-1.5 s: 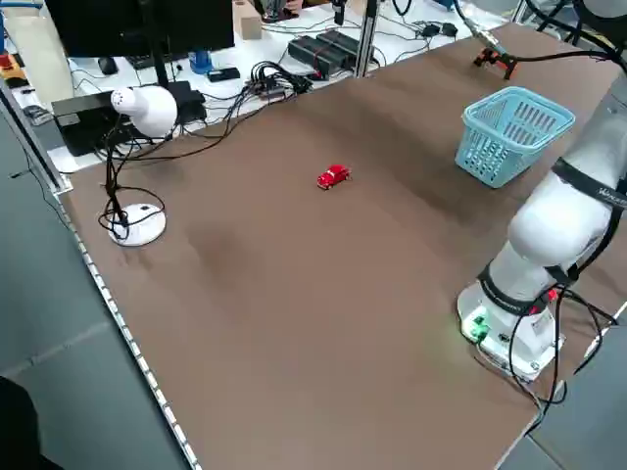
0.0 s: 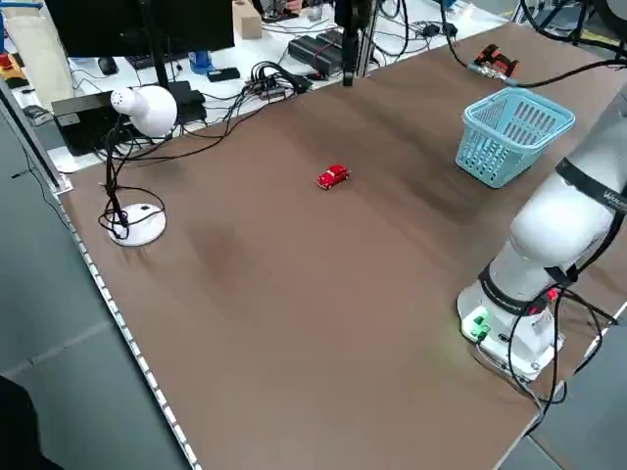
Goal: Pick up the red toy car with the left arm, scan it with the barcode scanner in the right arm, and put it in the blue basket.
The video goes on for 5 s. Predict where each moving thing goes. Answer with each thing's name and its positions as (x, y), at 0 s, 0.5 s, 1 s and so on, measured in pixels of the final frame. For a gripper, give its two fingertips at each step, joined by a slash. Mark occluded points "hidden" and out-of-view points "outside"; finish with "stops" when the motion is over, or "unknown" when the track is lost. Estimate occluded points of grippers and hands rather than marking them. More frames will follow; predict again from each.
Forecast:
red toy car: (333, 176) (333, 176) (333, 176) (333, 176) (333, 176) (333, 172) (338, 159) (362, 106) (405, 74) (438, 53) (457, 48)
black robot gripper: (345, 73)/(348, 86) (336, 112)/(346, 124) (327, 150)/(345, 162) (325, 162)/(344, 174) (325, 165)/(343, 178) (327, 165)/(341, 175) (334, 154)/(345, 163) (358, 101)/(370, 109) (400, 69)/(413, 76) (433, 48)/(446, 55) (451, 44)/(465, 50)

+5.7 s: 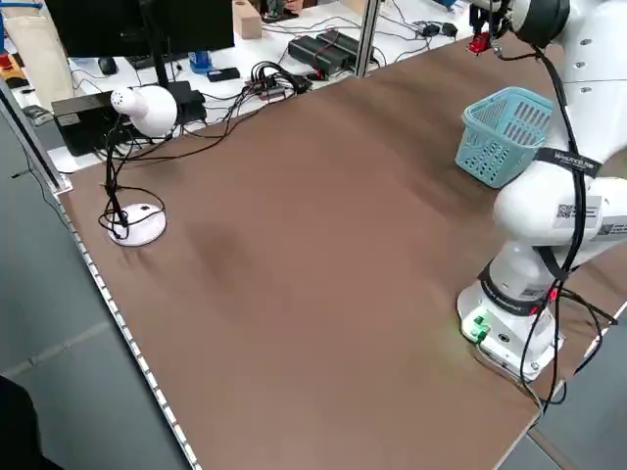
red toy car: (482, 42) (484, 42) (484, 42) (485, 42) (487, 43) (491, 45) (494, 48) (519, 73) (524, 94) (522, 113) (520, 132)
black robot gripper: (477, 38)/(491, 44) (479, 38)/(493, 44) (480, 38)/(493, 44) (481, 38)/(494, 44) (483, 39)/(496, 45) (487, 41)/(500, 47) (491, 43)/(504, 49) (515, 68)/(529, 74) (520, 90)/(534, 96) (519, 108)/(532, 116) (518, 127)/(531, 135)

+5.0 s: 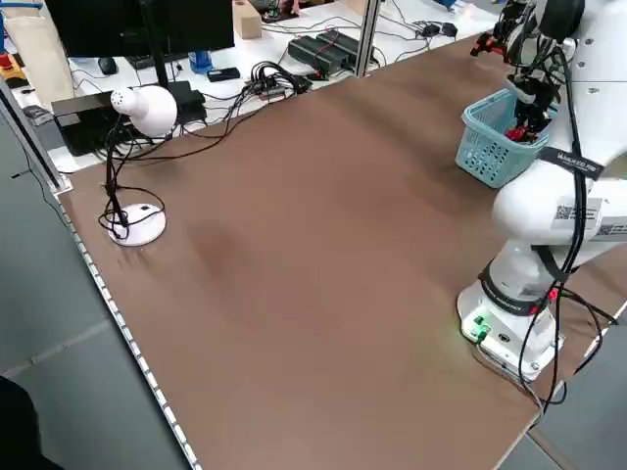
red toy car: (520, 132) (522, 136) (521, 141) (516, 146) (511, 151) stops
black robot gripper: (518, 127)/(531, 135) (517, 131)/(530, 139) (515, 135)/(528, 144) (512, 136)/(527, 146) (509, 137)/(527, 147) (498, 119)/(518, 129) (482, 90)/(502, 98) (466, 61)/(486, 67) (432, 43)/(453, 44) (395, 29)/(416, 23) (372, 21)/(394, 10)

